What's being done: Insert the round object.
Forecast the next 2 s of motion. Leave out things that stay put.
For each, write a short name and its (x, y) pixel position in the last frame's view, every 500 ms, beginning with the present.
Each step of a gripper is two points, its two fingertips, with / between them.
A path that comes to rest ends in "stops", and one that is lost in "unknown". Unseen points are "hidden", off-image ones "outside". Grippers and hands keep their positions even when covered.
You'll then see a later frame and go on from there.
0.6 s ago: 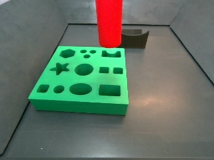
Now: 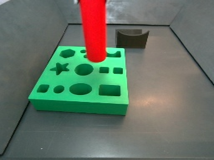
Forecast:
red cylinder peg: (95, 25) (81, 36) (81, 44) (82, 48) (83, 55)
robot gripper: (77, 4)/(107, 4) (64, 19)/(92, 19) (65, 28)/(91, 28) (67, 32)/(92, 32) (70, 39)/(93, 39)

